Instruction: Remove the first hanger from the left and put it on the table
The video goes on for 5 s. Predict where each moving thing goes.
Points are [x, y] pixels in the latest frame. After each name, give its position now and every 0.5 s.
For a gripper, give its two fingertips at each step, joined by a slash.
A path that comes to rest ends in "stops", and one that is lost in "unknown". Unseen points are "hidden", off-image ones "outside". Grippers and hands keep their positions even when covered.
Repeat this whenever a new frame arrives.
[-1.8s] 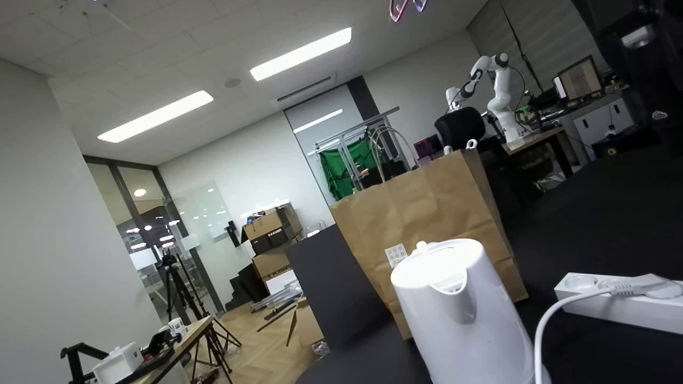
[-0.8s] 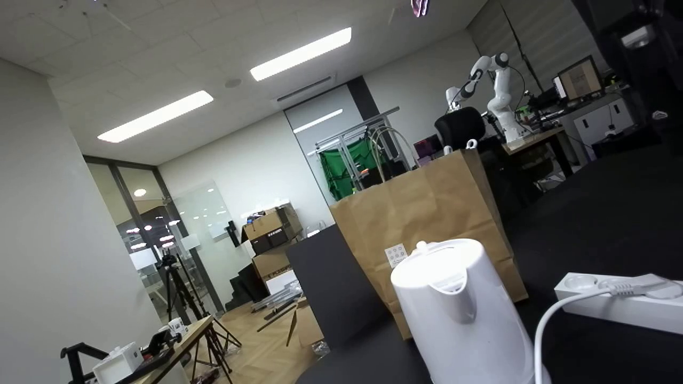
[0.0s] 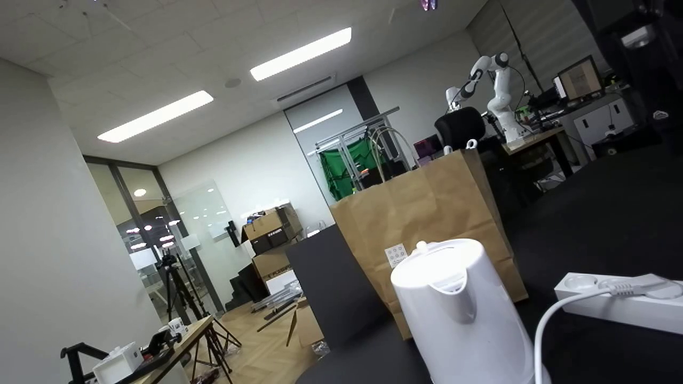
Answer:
pink clothes hanger: [425, 4] [419, 5] [412, 6] stops

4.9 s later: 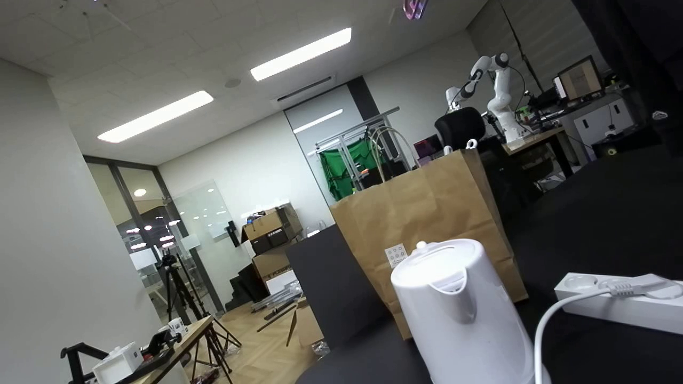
pink clothes hanger: [410, 6] [406, 7] [430, 3] [415, 5] [399, 8] [383, 10] [362, 11] [356, 11] [348, 11] [351, 11] [356, 11]

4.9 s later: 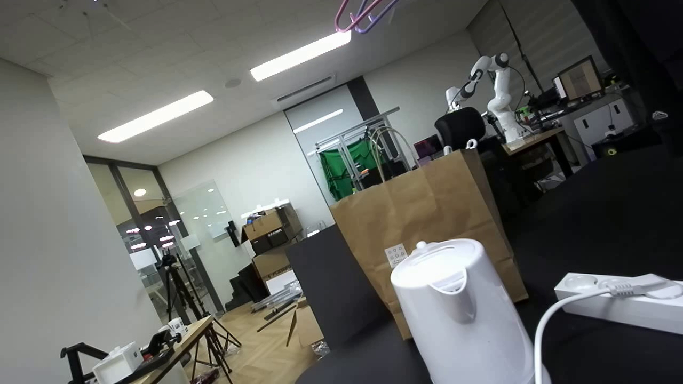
pink clothes hanger: [354, 11] [364, 11] [366, 12] [372, 12] [398, 8] [423, 4] [425, 4] [427, 4] [412, 6] [397, 8] [383, 10]

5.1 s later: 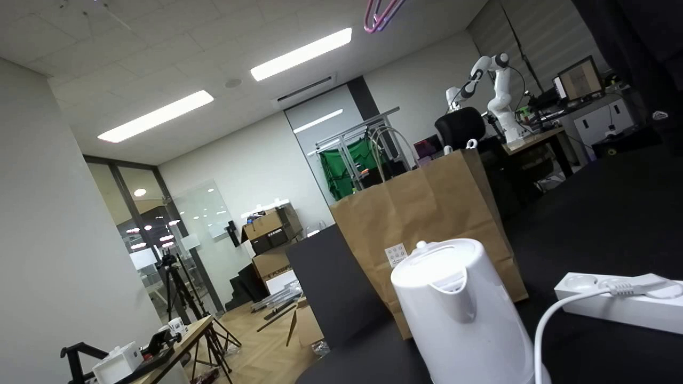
pink clothes hanger: [380, 11] [369, 11] [358, 11] [348, 11] [350, 11] [353, 11] [355, 11] [361, 11] [365, 11] [341, 6] [344, 6]

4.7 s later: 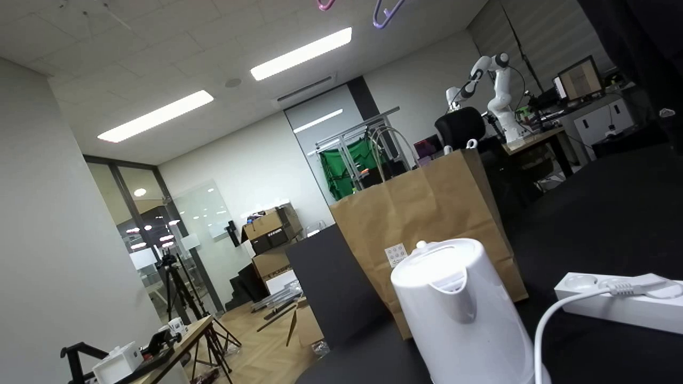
pink clothes hanger: [326, 3] [360, 7] [375, 5] hidden [362, 26] [369, 23] hidden hidden hidden hidden hidden

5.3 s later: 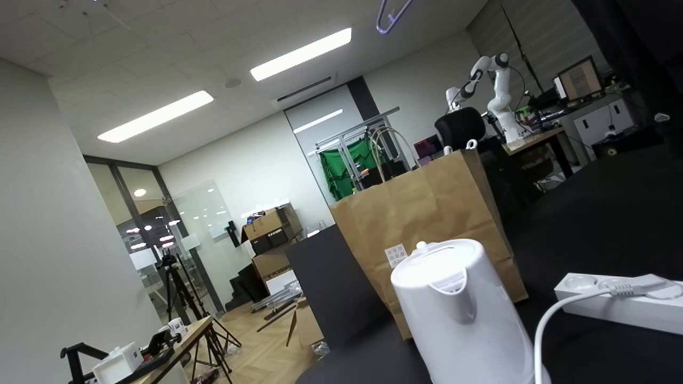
pink clothes hanger: hidden hidden hidden [660, 6] [666, 11] [672, 15] [670, 20] [656, 26] [651, 50] [650, 86] [647, 117]
black robot gripper: outside outside outside outside outside outside outside outside outside [630, 69]/[642, 75] [640, 90]/[652, 97]

